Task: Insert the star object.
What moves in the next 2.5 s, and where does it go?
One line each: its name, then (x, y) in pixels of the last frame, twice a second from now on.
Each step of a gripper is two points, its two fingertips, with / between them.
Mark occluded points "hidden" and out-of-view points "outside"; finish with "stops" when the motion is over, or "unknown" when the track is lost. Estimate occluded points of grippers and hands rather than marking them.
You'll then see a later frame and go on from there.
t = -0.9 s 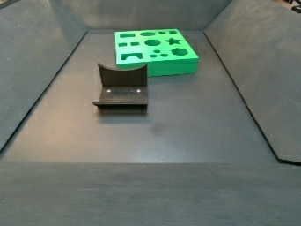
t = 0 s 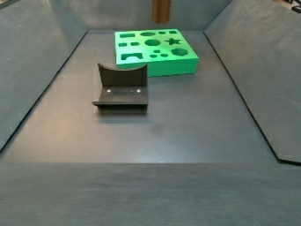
brown star peg: (161, 5) (168, 17) (172, 23) (174, 25) (174, 28) (174, 35)
robot gripper: outside (159, 14)/(177, 17) (162, 18)/(181, 21) (164, 21)/(184, 22) (164, 24)/(184, 25) (164, 32)/(183, 32)

